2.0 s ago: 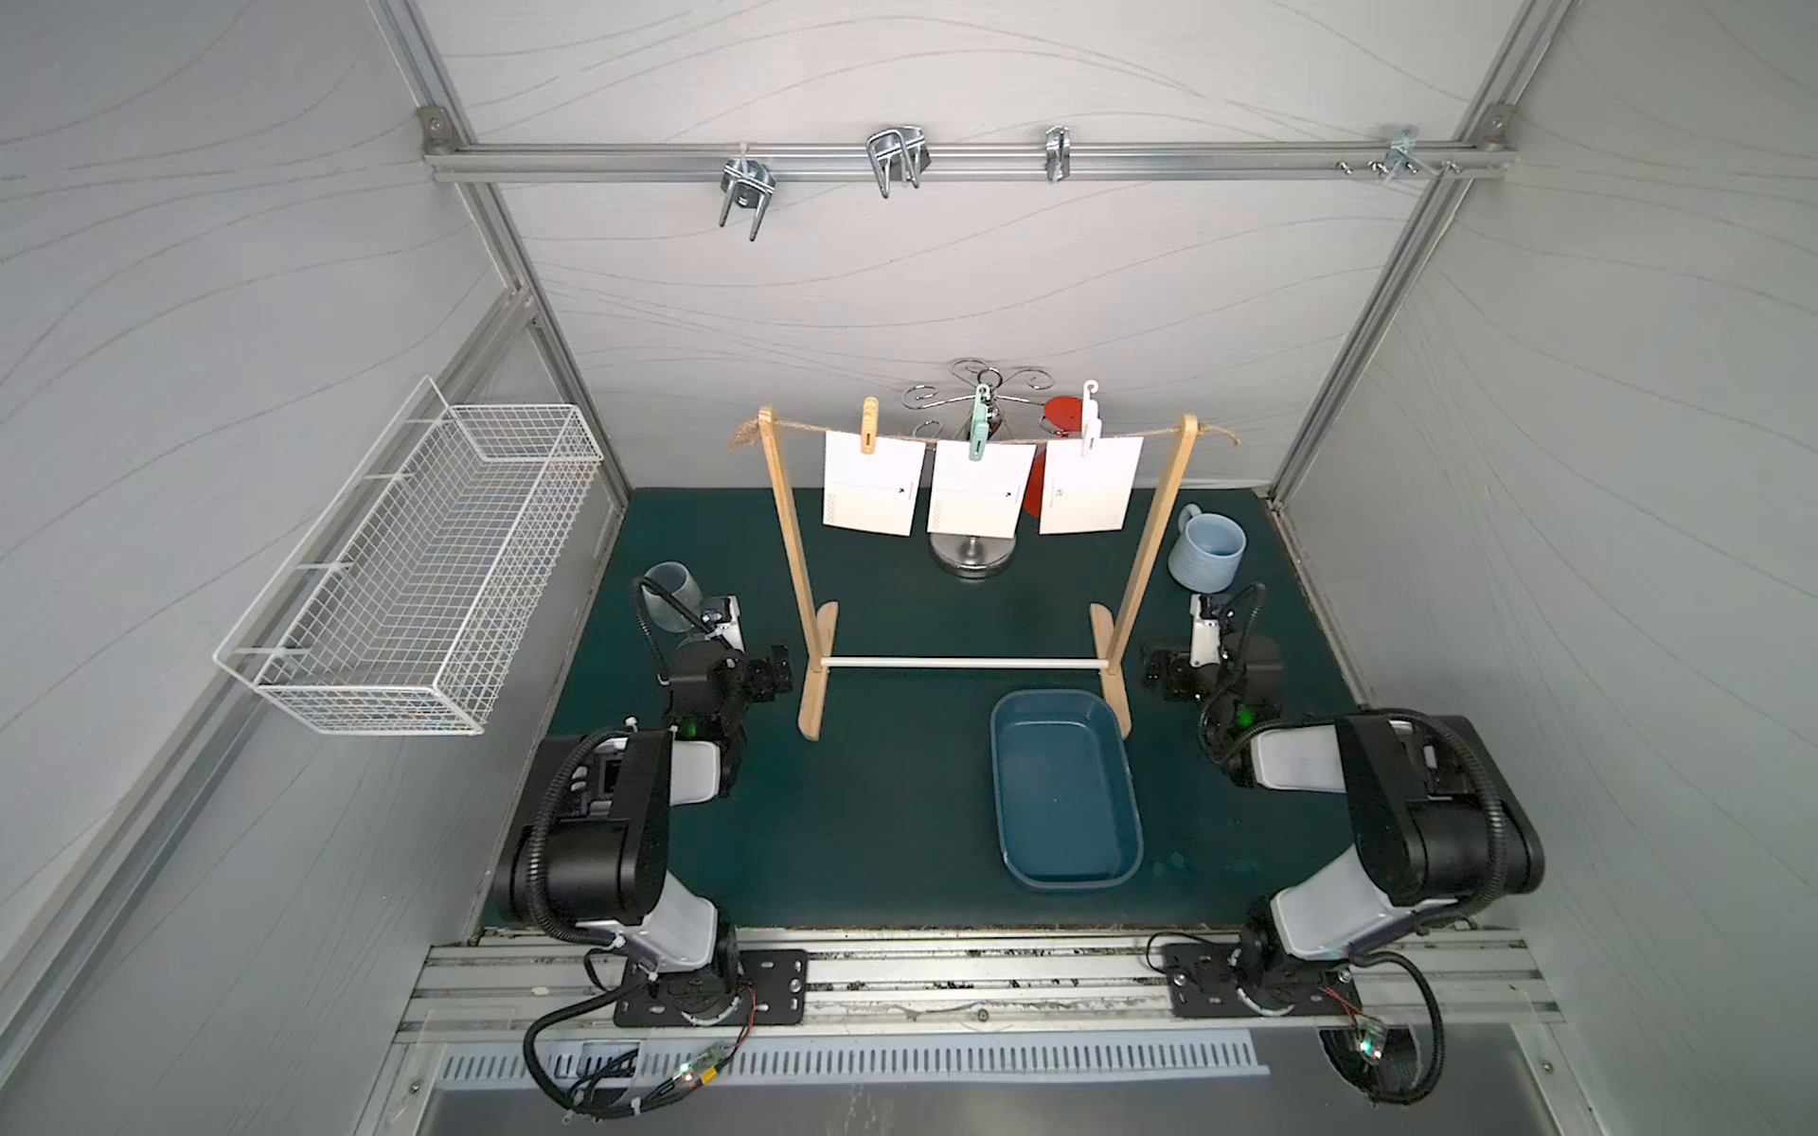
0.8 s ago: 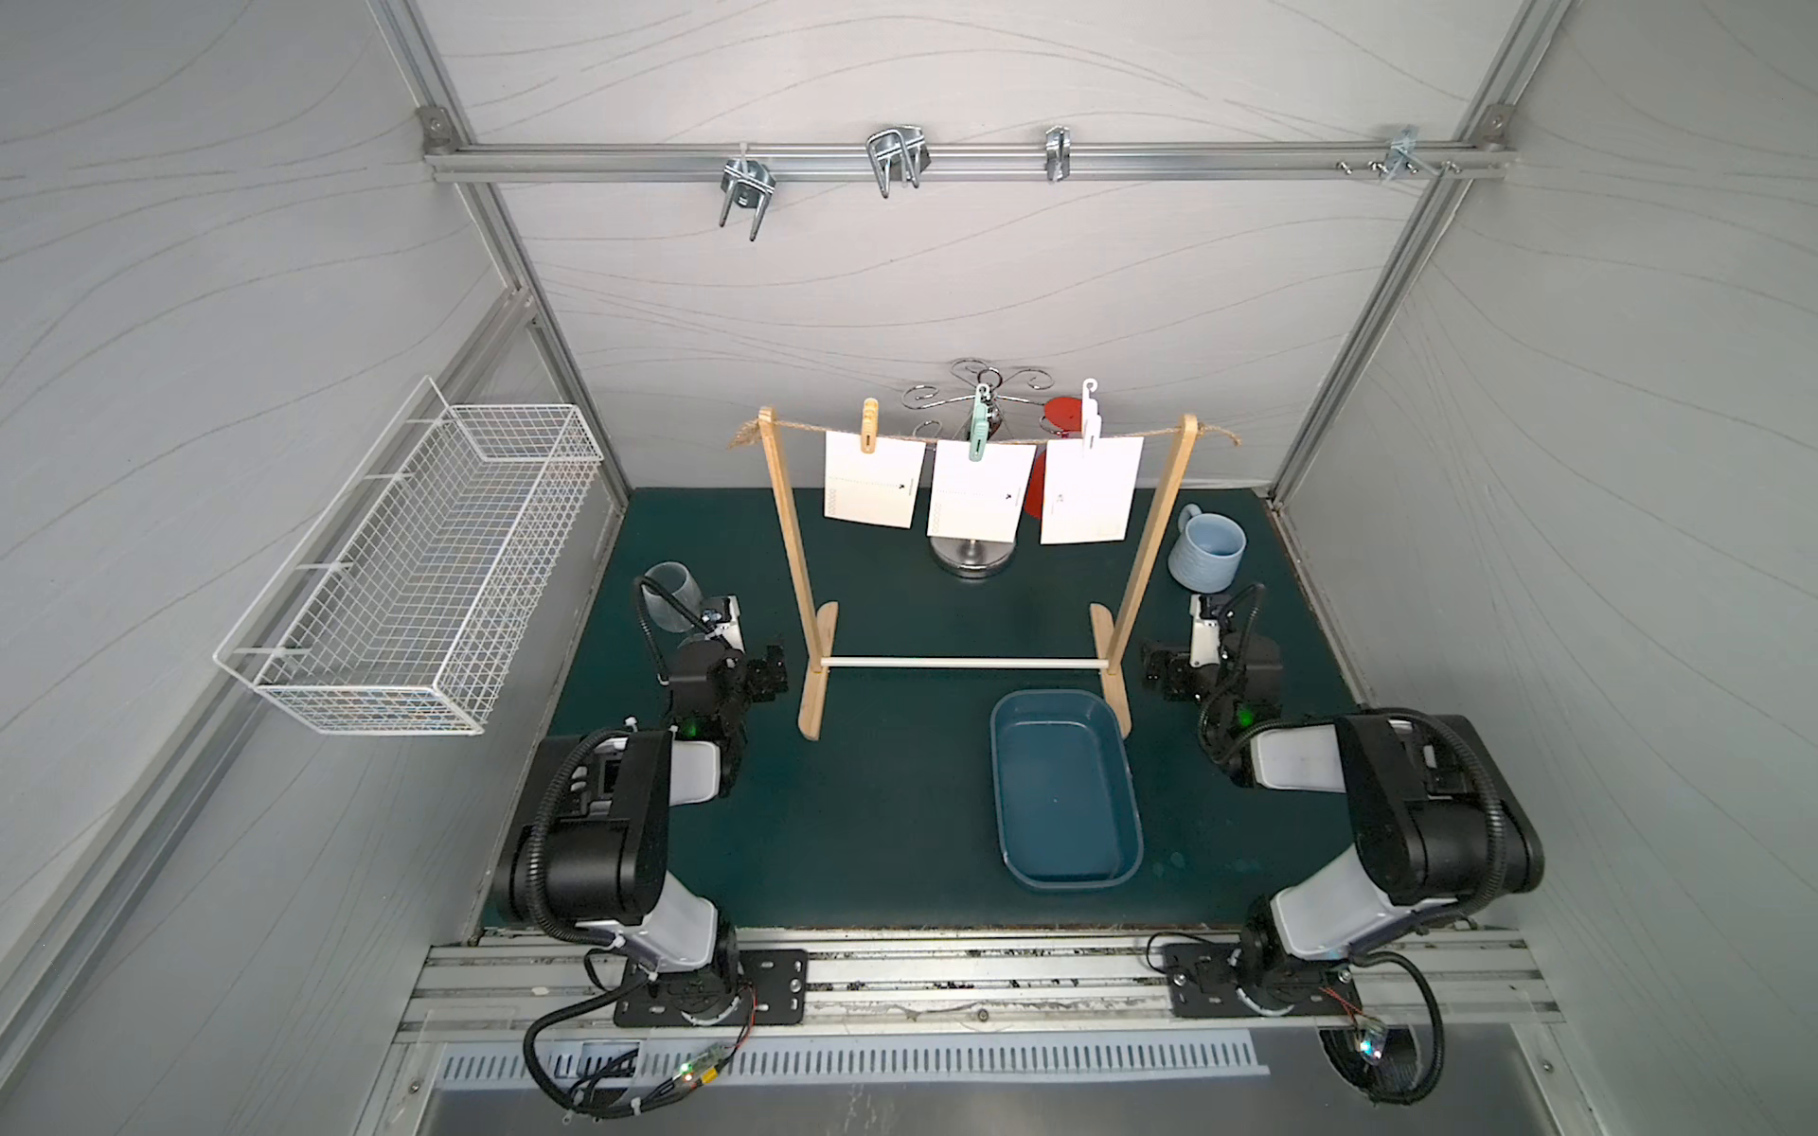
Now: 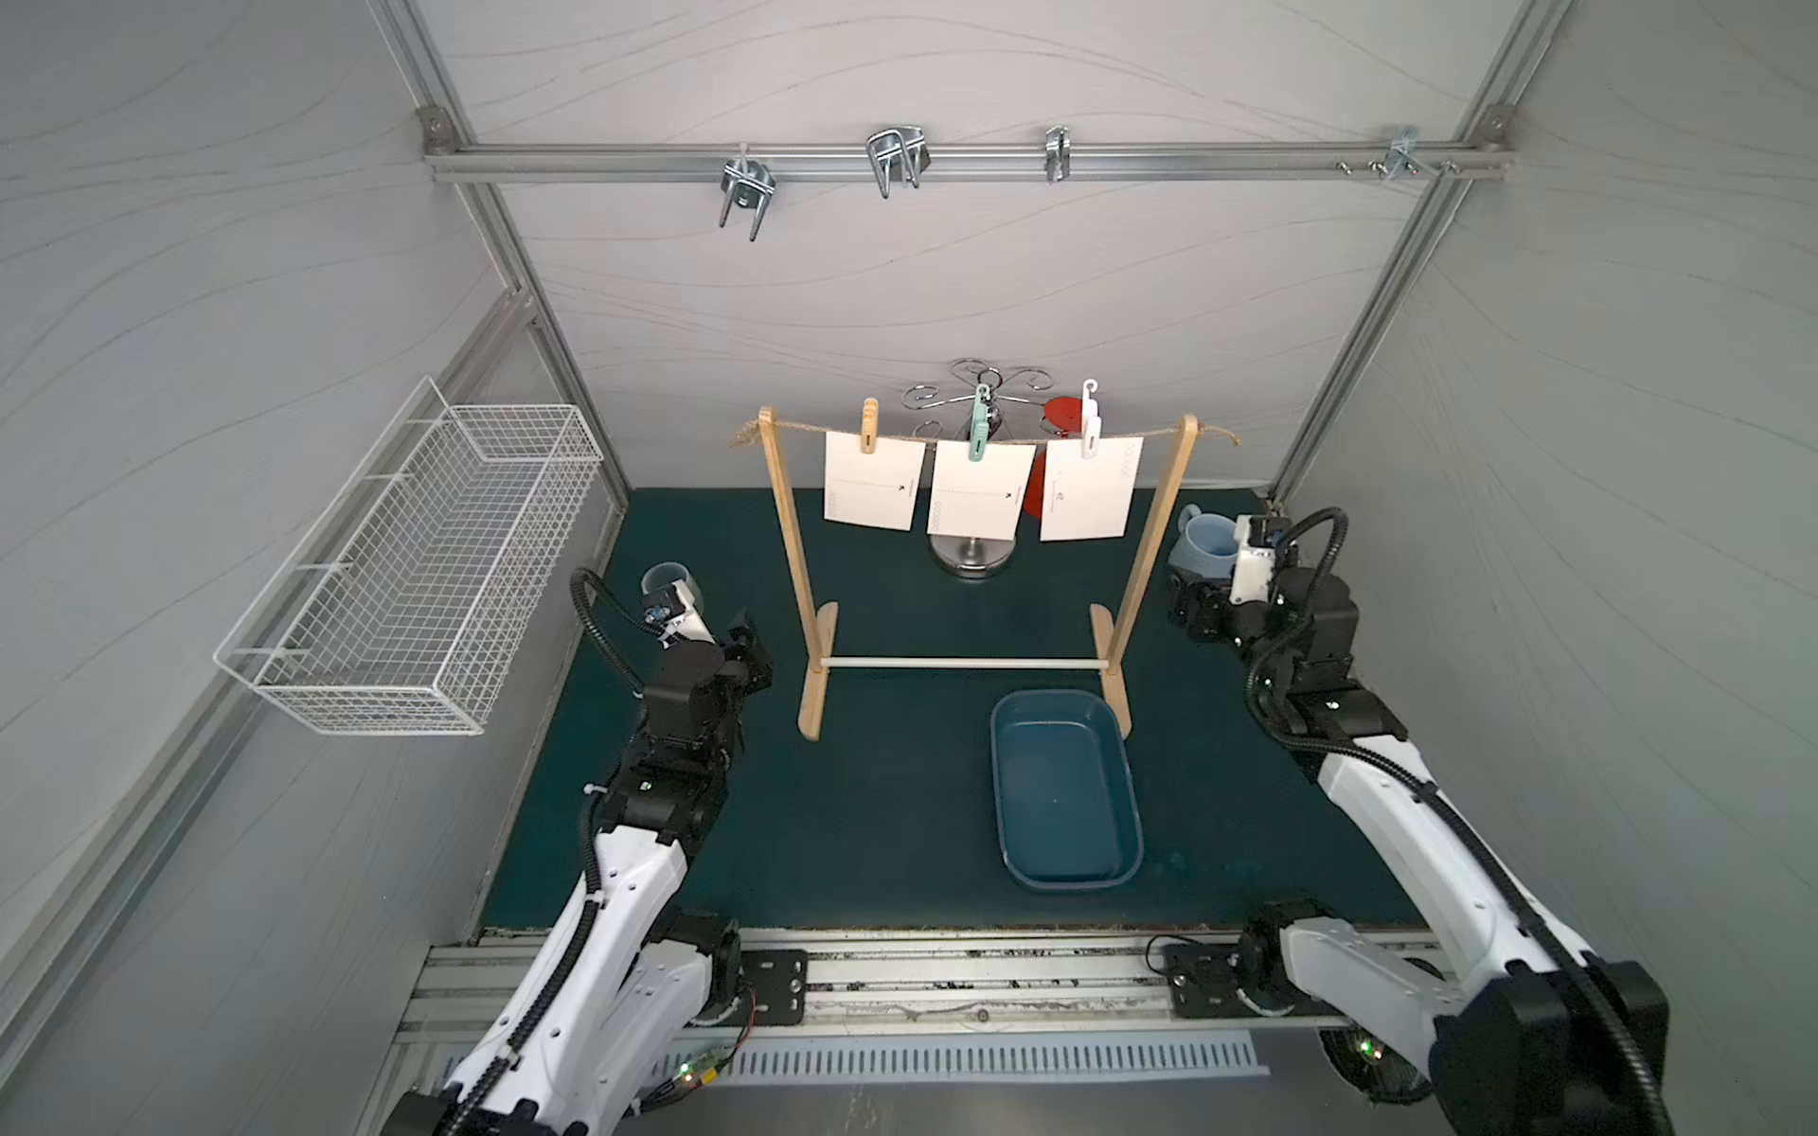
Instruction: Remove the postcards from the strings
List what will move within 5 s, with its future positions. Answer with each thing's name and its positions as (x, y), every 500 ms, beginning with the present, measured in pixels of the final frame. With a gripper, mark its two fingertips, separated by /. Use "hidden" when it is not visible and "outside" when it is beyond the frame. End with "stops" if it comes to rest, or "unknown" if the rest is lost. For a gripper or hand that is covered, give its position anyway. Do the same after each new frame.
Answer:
left gripper: (747, 622)/(767, 670) (918, 642)/(898, 682) (1031, 585)/(1003, 608) (1065, 531)/(1042, 548) (1085, 508)/(1062, 525) (1094, 511)/(1071, 528) (1091, 503)/(1077, 517) stops
right gripper: (1170, 605)/(1182, 579) (1196, 540)/(1216, 528) (1193, 457)/(1261, 440) (1170, 395)/(1236, 366) (1139, 372)/(1196, 344) (1116, 372)/(1168, 338) (1094, 389)/(1136, 355) (1092, 391)/(1132, 357) (1090, 392)/(1130, 358) (1088, 395)/(1128, 358) (1065, 406)/(1105, 361)

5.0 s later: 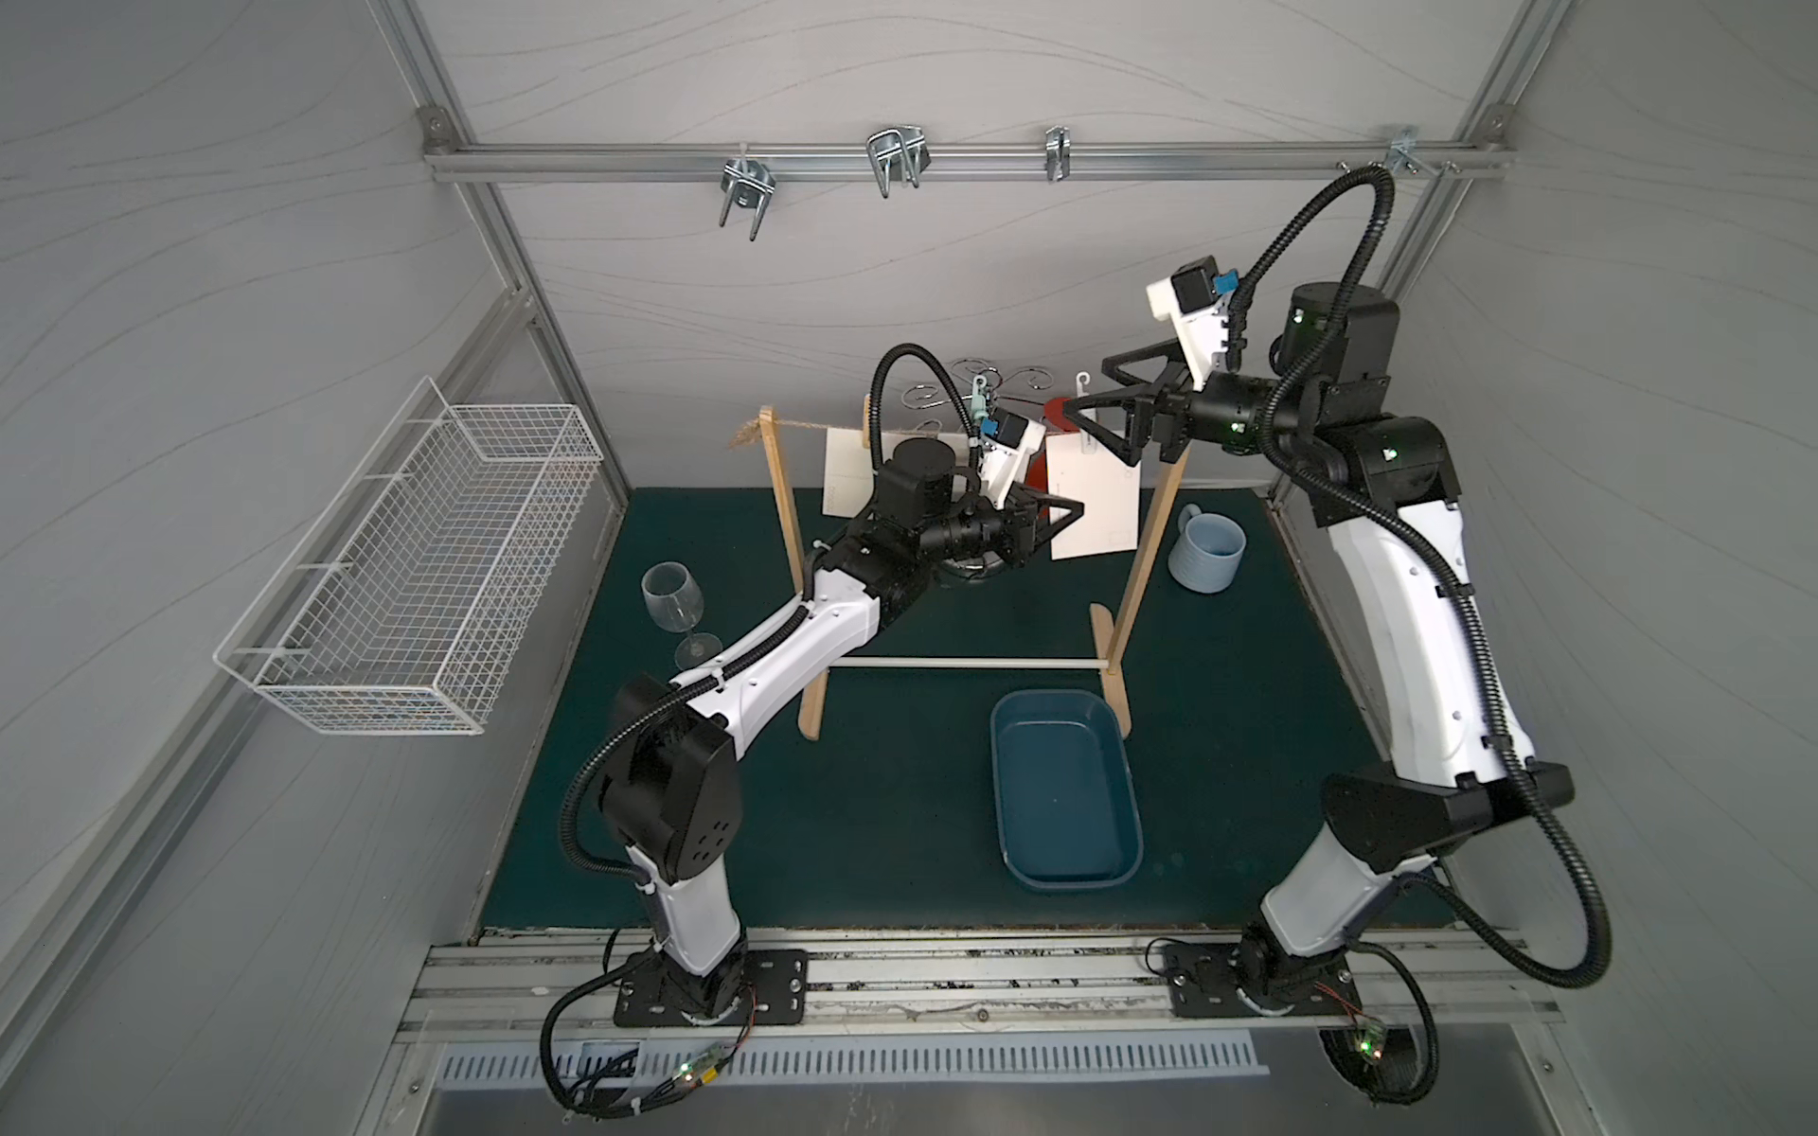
white postcard: (1094, 494) (1088, 494) (1086, 494) (1080, 497) (1074, 497) (1065, 497) stops
right gripper: (1065, 406)/(1105, 361) (1065, 412)/(1105, 366) (1063, 414)/(1103, 368) (1060, 417)/(1102, 369) (1045, 429)/(1091, 386) (1042, 437)/(1088, 398) (1045, 437)/(1084, 399) (1047, 437)/(1081, 400) (1043, 444)/(1077, 405) stops

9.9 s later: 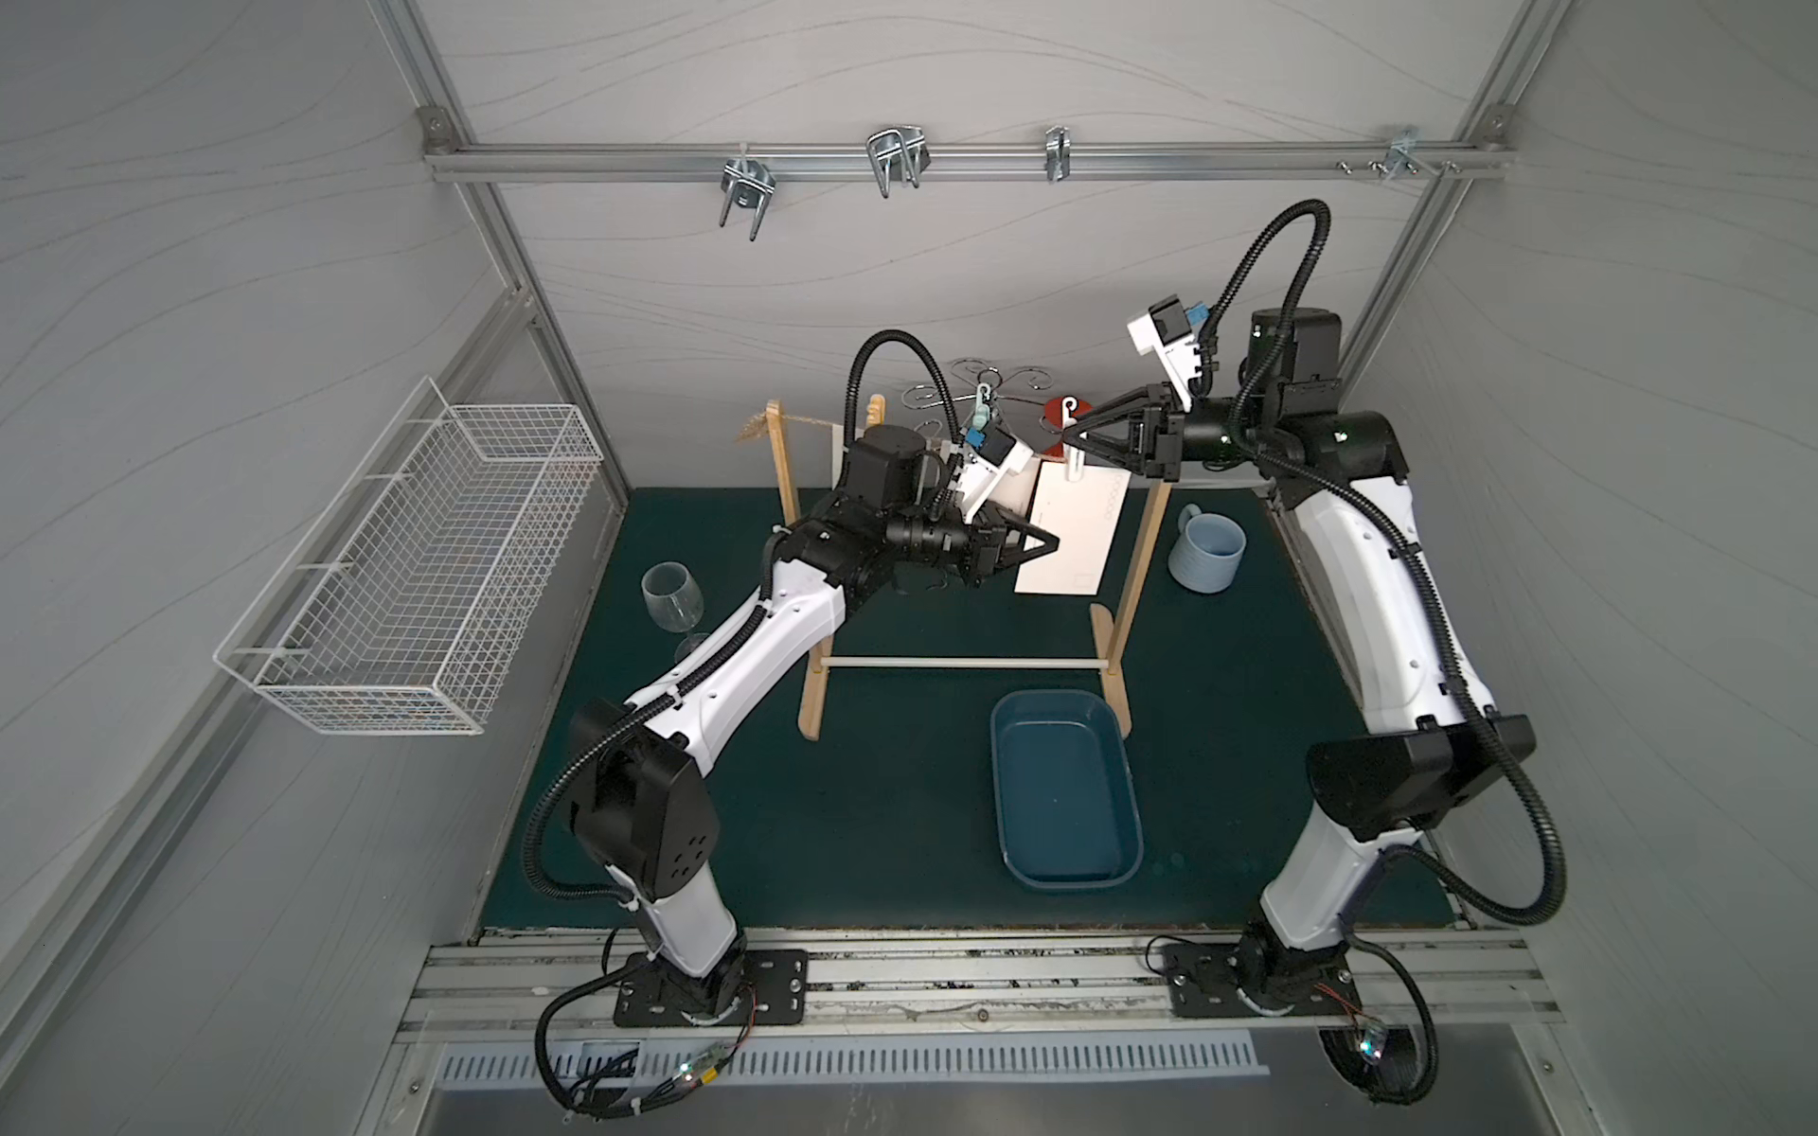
white postcard: (1071, 528) (1071, 528) (1064, 533) (1059, 538) (1035, 558) (991, 617) (943, 693) (911, 760) (918, 802) stops
white clothespin: (1071, 437) (1071, 432) (1073, 410) (1066, 397) (1096, 387) (1111, 490) (1096, 666) (1083, 785) (1067, 809) (1040, 821) (1040, 821)
left gripper: (1060, 540)/(1057, 548) (1060, 540)/(1054, 545) (1052, 544)/(1047, 552) (1047, 549)/(1042, 558) (1023, 570)/(1019, 578) (982, 627)/(979, 635) (938, 702)/(935, 708) (908, 762)/(906, 767) (897, 772)/(894, 791) (884, 714)/(876, 753) (935, 574)/(915, 607)
right gripper: (1062, 435)/(1077, 423) (1062, 426)/(1077, 415) (1065, 405)/(1079, 393) (1058, 391)/(1074, 380) (1088, 379)/(1107, 366) (1103, 482)/(1121, 468) (1090, 660)/(1104, 646) (1078, 778)/(1089, 764) (1067, 793)/(1081, 768) (1061, 737)/(1084, 711) (1054, 576)/(1080, 544)

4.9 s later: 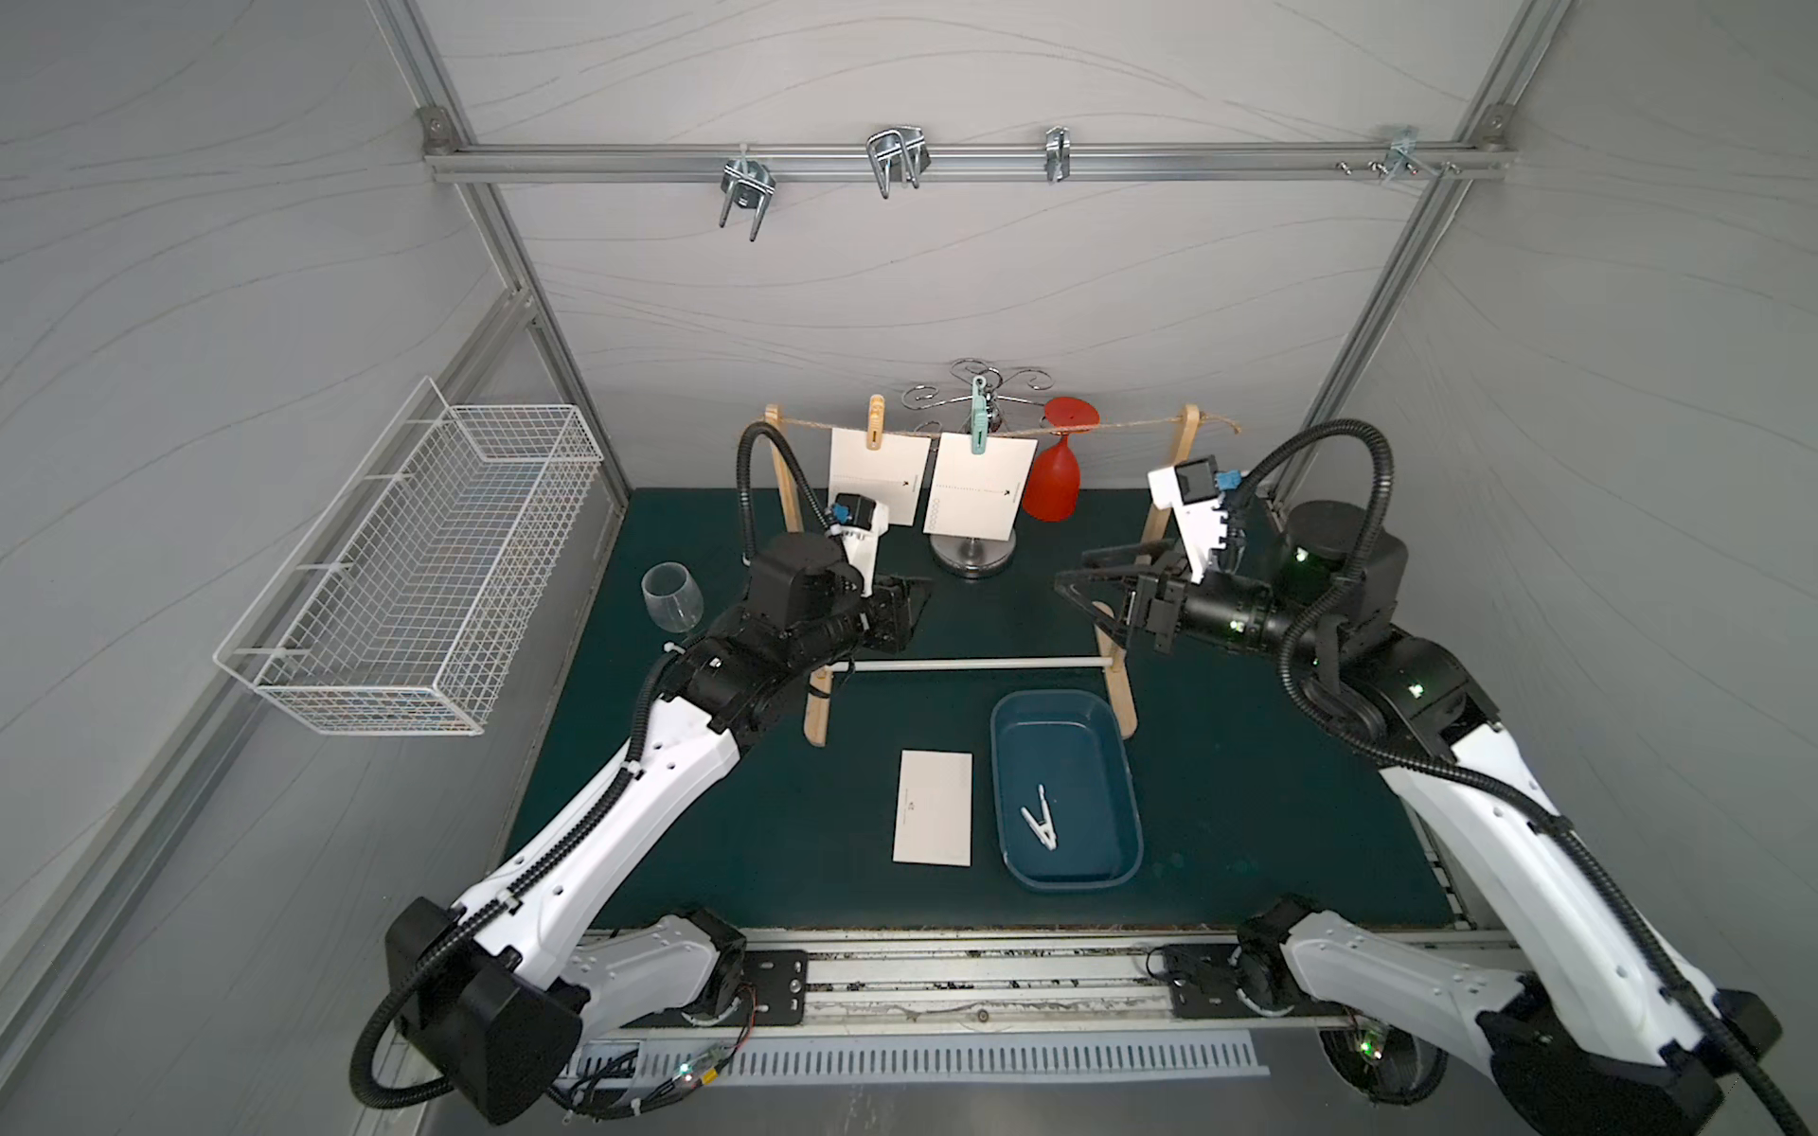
left gripper: (932, 582)/(912, 616) (948, 540)/(928, 571) (965, 497)/(945, 526) (963, 489)/(949, 512) (976, 496)/(967, 509) (991, 506)/(986, 514) stops
right gripper: (1054, 585)/(1080, 554) (1055, 541)/(1081, 506) (1057, 497)/(1082, 458) (1057, 491)/(1082, 452) (1057, 491)/(1082, 452) (1057, 488)/(1077, 449) (988, 426)/(1008, 392) (988, 414)/(1007, 381) (988, 402)/(1006, 370) (986, 407)/(999, 375) (960, 443)/(974, 407)

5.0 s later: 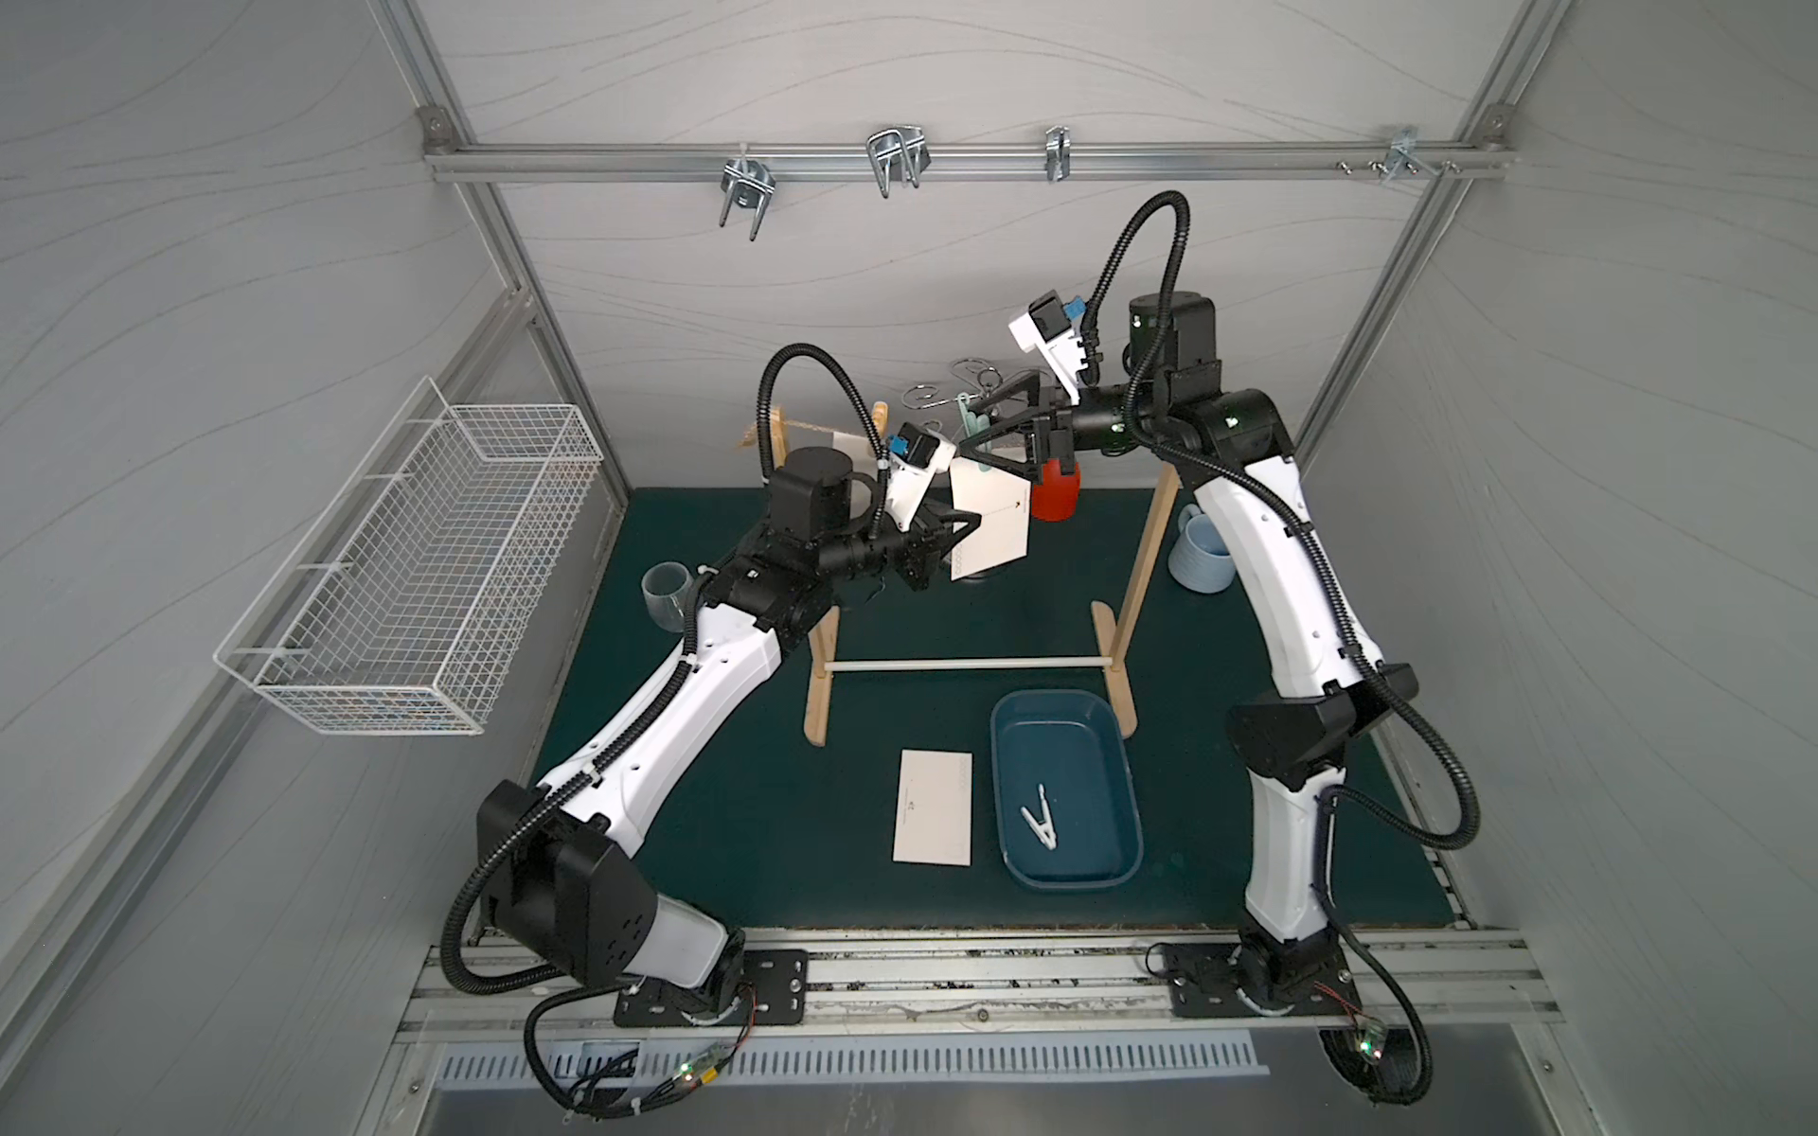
mint green clothespin: (974, 432) (974, 435) (977, 440) (977, 442) (978, 444) (980, 446) (983, 446) (984, 441) (989, 419) (999, 400) (1017, 398)
left gripper: (983, 517)/(977, 523) (983, 521)/(977, 526) (980, 523)/(977, 531) (980, 526)/(977, 533) (980, 528)/(977, 535) (980, 528)/(977, 537) (982, 530)/(979, 537) (983, 531)/(979, 537) (981, 533)/(975, 539) (976, 542)/(972, 549) (966, 554)/(963, 562)
right gripper: (957, 446)/(972, 409) (957, 451)/(975, 415) (963, 454)/(980, 417) (967, 453)/(982, 423) (970, 450)/(983, 427) (972, 446)/(986, 429) (973, 443)/(987, 427) (973, 435)/(988, 421) (977, 414)/(996, 399) (988, 393)/(1008, 381) (1006, 389)/(1026, 378)

